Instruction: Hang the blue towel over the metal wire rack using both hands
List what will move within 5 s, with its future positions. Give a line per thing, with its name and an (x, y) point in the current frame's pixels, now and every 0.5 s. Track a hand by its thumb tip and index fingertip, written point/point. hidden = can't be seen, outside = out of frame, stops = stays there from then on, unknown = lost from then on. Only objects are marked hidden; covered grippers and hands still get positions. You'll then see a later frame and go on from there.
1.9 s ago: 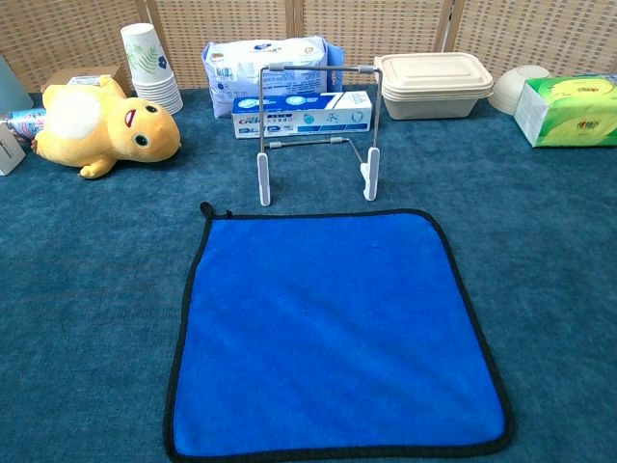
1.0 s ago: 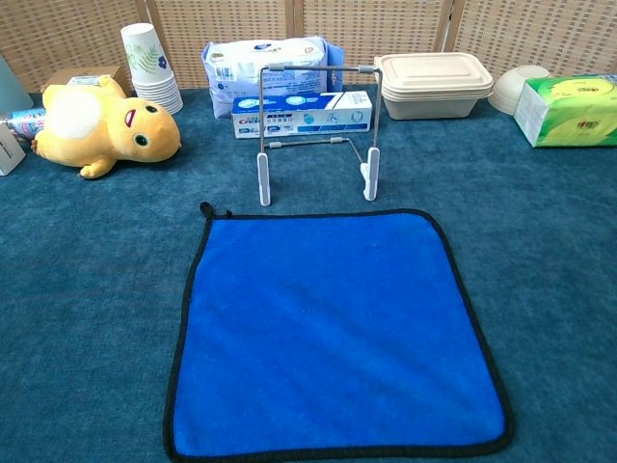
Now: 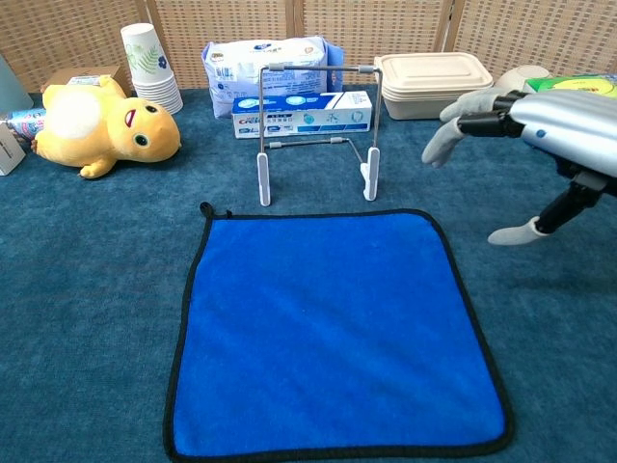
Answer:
blue towel with black trim: (333, 337) (333, 337) (333, 337) (333, 337) (333, 337) (333, 337) (329, 337) (323, 338) (316, 338) (312, 337) (310, 335)
right robot hand: (490, 238)/(425, 160) (476, 265)/(402, 195) (477, 290)/(401, 229) (477, 297)/(403, 239) (480, 300)/(406, 243) (467, 301)/(385, 248) (440, 296)/(359, 239) (412, 288)/(346, 244) (400, 271)/(373, 272) (396, 263)/(376, 272) (394, 259)/(373, 266)

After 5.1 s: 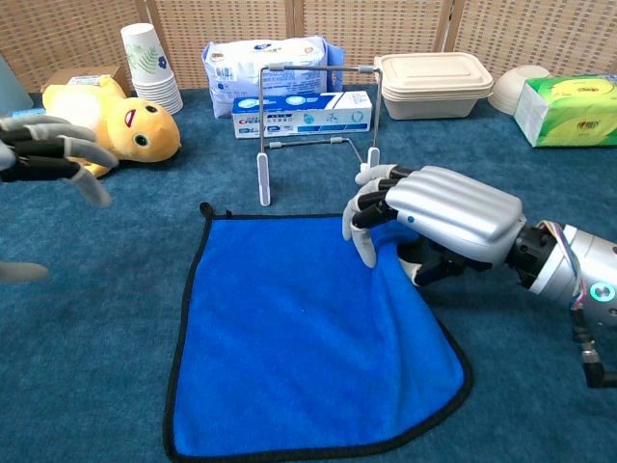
blue towel with black trim: (309, 335) (312, 335) (312, 335) (313, 335) (313, 335) (315, 335) (320, 334) (318, 329) (301, 287) (288, 165) (287, 51)
left robot hand: (45, 272)/(107, 204) (122, 299)/(182, 239) (154, 311)/(216, 252) (178, 316)/(237, 258) (187, 305)/(241, 256) (200, 303)/(250, 263) (220, 294)/(265, 270) (215, 275)/(237, 279) (179, 230)/(205, 224) (148, 145)/(179, 130) outside
right robot hand: (393, 258)/(372, 265) (396, 262)/(375, 270) (400, 264)/(378, 271) (403, 262)/(382, 268) (405, 261)/(383, 267) (406, 258)/(385, 265) (409, 253)/(387, 258) (407, 249)/(384, 254) (404, 212)/(377, 212) (416, 130)/(386, 122) outside

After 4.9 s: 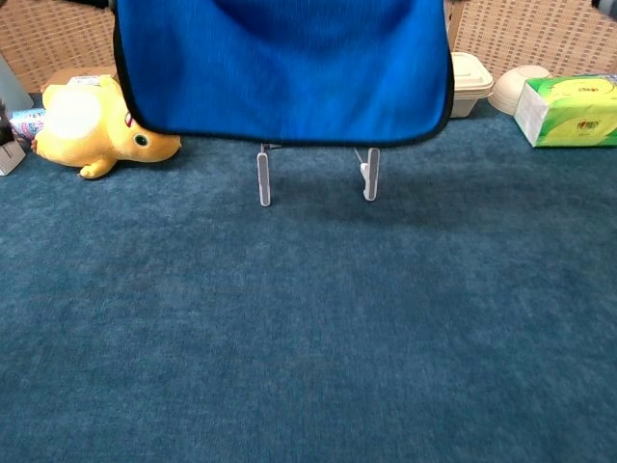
blue towel with black trim: (283, 60) (302, 14) (314, 6) (317, 23) (309, 46) (306, 62) (308, 72) (309, 74) (312, 79) (305, 100) (297, 117)
left robot hand: outside outside outside outside (204, 0)/(224, 0) (202, 10)/(220, 0) (203, 21)/(220, 4) (203, 21)/(220, 5) (206, 28)/(223, 12) (204, 52)/(202, 8) (191, 82)/(197, 3)
right robot hand: outside outside outside outside (415, 0)/(394, 0) (411, 7)/(391, 0) (415, 17)/(398, 12) (418, 23)/(402, 17) (420, 27)/(403, 21) (422, 65)/(396, 19) (435, 93)/(393, 9)

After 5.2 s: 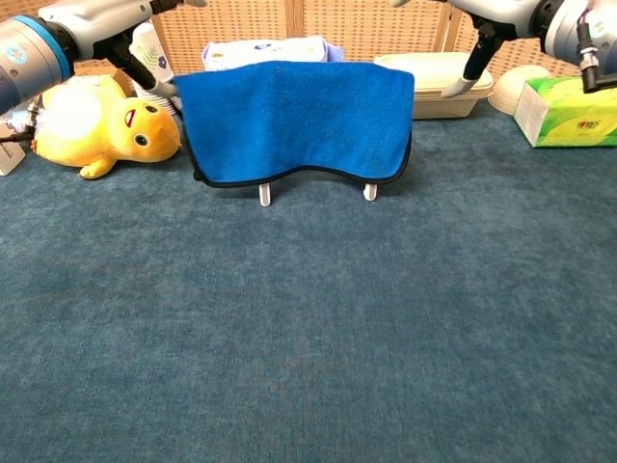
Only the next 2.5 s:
blue towel with black trim: (296, 121) (316, 122) stops
left robot hand: (183, 94)/(204, 3) (162, 102)/(198, 8) (126, 64)/(159, 0) outside outside outside
right robot hand: (443, 95)/(393, 4) (463, 82)/(418, 0) (512, 56)/(472, 0) outside outside outside

